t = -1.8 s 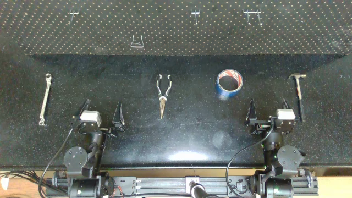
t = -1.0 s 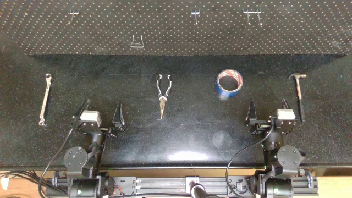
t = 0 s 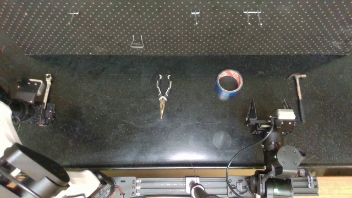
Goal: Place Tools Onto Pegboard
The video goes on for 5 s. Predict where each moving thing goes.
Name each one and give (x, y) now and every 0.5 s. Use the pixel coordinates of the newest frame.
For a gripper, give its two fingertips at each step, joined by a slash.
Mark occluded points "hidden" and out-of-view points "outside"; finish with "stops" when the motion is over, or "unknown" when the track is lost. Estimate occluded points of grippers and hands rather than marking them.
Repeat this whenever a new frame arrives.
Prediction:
silver wrench: (46, 100) (47, 100) (51, 95) (66, 67) (77, 46) (81, 37) (84, 32) stops
black and white needle-nose pliers: (163, 95) (163, 95) (163, 95) (163, 95) (163, 95) (163, 95) (163, 95) (163, 95) (163, 95) (163, 95) (156, 88)
robot's left gripper: (25, 111)/(53, 113) (33, 108)/(58, 109) (51, 102)/(51, 102) (76, 66)/(77, 66) (78, 58)/(78, 58) (82, 52)/(83, 52) (144, 99)/(172, 99) (148, 88)/(174, 87) (152, 84)/(176, 82) (155, 85)/(172, 84) (152, 76)/(164, 76)

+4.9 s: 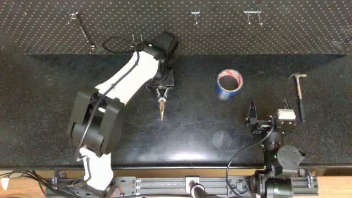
black and white needle-nose pliers: (162, 96) (132, 56) (125, 33) (132, 35) (136, 41) stops
blue tape roll: (229, 83) (229, 83) (229, 83) (229, 83) (229, 83) (229, 83) (224, 75) (212, 55) (201, 34) (195, 25) (195, 25)
robot's left gripper: (158, 85)/(169, 84) (104, 30)/(119, 25) (121, 22)/(135, 19) (129, 24)/(142, 23) (85, 94)/(116, 96) (91, 100)/(120, 101) stops
robot's right gripper: (251, 99)/(280, 100) (251, 99)/(280, 100) (251, 99)/(280, 100) (251, 99)/(280, 100) (251, 99)/(281, 100) (251, 99)/(281, 100) (207, 89)/(230, 85) (215, 85)/(216, 85) (187, 22)/(188, 22) (166, 28)/(192, 21) (167, 24)/(192, 17)

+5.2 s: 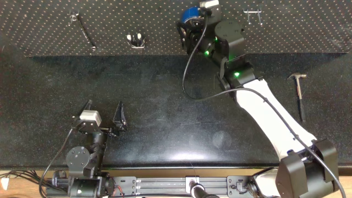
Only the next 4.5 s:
claw hammer with black handle: (299, 95) (299, 95) (299, 95) (299, 95) (299, 95) (299, 95) (300, 95) (267, 44) (249, 26) (250, 26)
robot's right gripper: (176, 21)/(188, 18) (177, 26)/(187, 23) (180, 11)/(188, 13) (170, 26)/(176, 26) (276, 105)/(293, 111) (295, 104)/(315, 102) (301, 104)/(302, 104) (260, 54)/(261, 54) (235, 41)/(254, 39) (254, 124)/(283, 127)

